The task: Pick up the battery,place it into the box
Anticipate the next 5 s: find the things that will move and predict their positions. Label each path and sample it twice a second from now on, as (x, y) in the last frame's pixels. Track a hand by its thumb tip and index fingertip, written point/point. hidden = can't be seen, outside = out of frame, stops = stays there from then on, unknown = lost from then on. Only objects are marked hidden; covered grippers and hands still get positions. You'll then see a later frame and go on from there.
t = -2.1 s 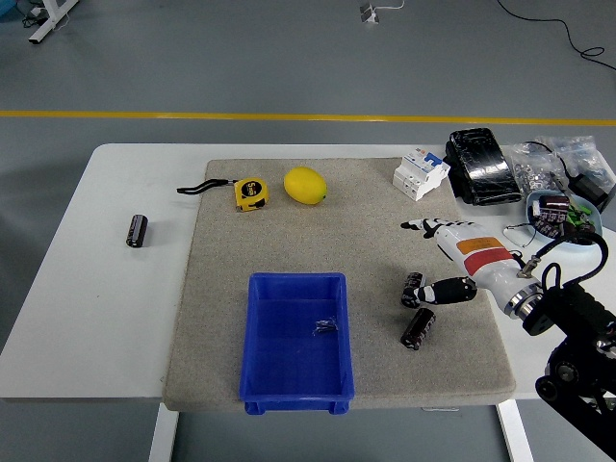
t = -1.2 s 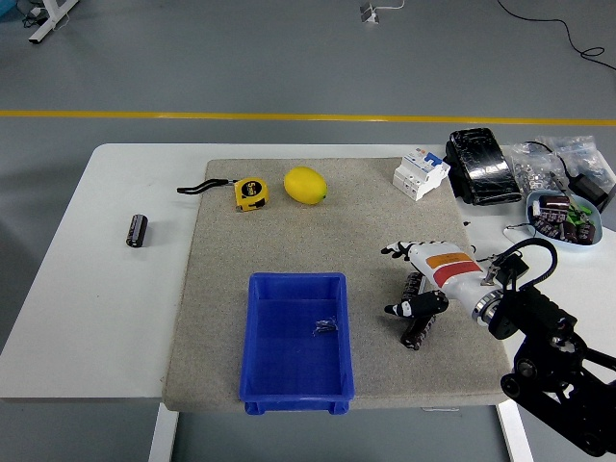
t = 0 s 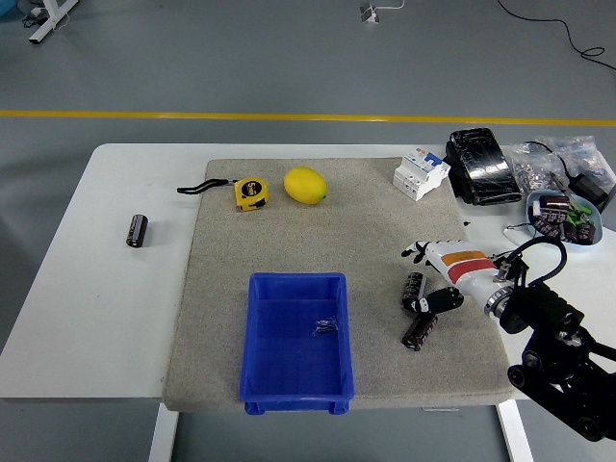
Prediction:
black cylindrical battery: (414, 290) (417, 287) (418, 287) (419, 284) (399, 277) (349, 276) (299, 325) (289, 371) (301, 375) (298, 375) (291, 373)
white and black robot hand: (411, 305)/(401, 254) (416, 301)/(407, 260) (417, 301)/(409, 265) (419, 300)/(411, 266) (398, 295)/(389, 260) (348, 298)/(338, 260) (301, 340)/(281, 295) (300, 342)/(269, 269) (333, 280)/(326, 215) (392, 286)/(408, 227) (406, 336)/(424, 277)

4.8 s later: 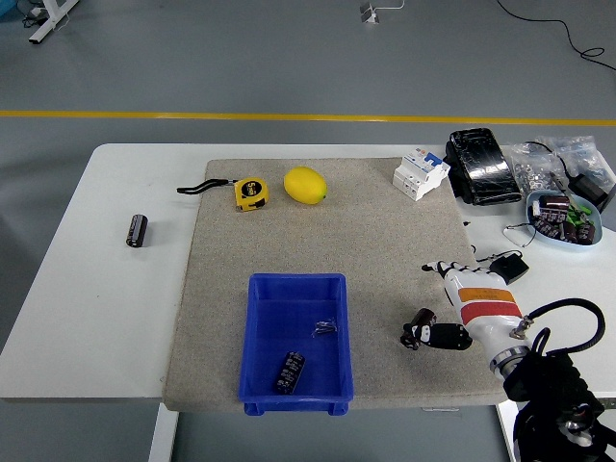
black cylindrical battery: (290, 373) (294, 374) (295, 374) (291, 373) (293, 374) (291, 373) (297, 375) (293, 373) (295, 374) (296, 374) (303, 377)
dark brown cylindrical battery: (418, 329) (418, 329) (418, 329) (418, 329) (418, 329) (418, 329) (422, 325) (421, 317) (368, 284) (312, 306) (276, 352)
white and black robot hand: (404, 328)/(422, 268) (409, 348)/(428, 291) (399, 347)/(414, 287) (402, 346)/(415, 286) (399, 350)/(409, 291) (398, 351)/(408, 295) (406, 346)/(415, 297) (405, 338)/(414, 292) (352, 310)/(359, 257) (299, 335)/(301, 277) (269, 351)/(274, 272)

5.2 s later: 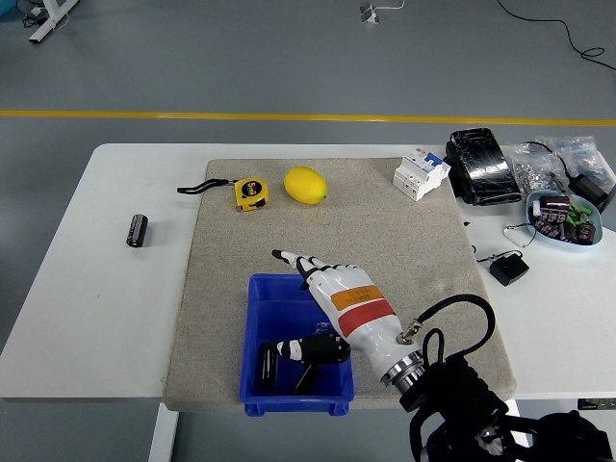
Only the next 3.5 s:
dark brown cylindrical battery: (267, 368) (286, 369) stops
white and black robot hand: (264, 346)/(272, 253) (273, 301)/(290, 208) (360, 215)/(399, 141) (463, 157)/(465, 128) (575, 146)/(530, 141) (612, 158)/(555, 158) (606, 153)/(549, 153) (598, 154)/(541, 155)

